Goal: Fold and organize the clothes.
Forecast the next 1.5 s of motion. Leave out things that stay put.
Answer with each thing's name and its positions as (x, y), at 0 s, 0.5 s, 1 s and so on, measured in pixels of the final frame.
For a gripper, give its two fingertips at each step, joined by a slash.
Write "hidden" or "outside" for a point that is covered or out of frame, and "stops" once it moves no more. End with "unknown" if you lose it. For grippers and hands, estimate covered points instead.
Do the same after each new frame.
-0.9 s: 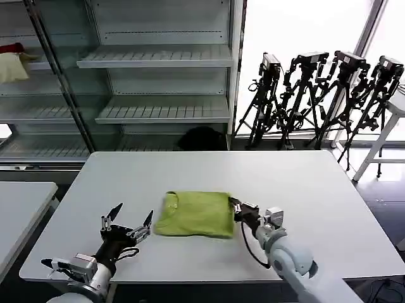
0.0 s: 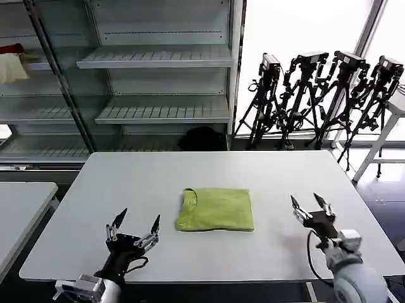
robot's left gripper: (129, 209)/(156, 214) (131, 228)/(159, 231) (130, 236)/(158, 239) (134, 236)/(162, 240)
robot's right gripper: (286, 193)/(309, 189) (313, 224)/(343, 224) (316, 240)/(348, 240) (313, 249)/(344, 247)

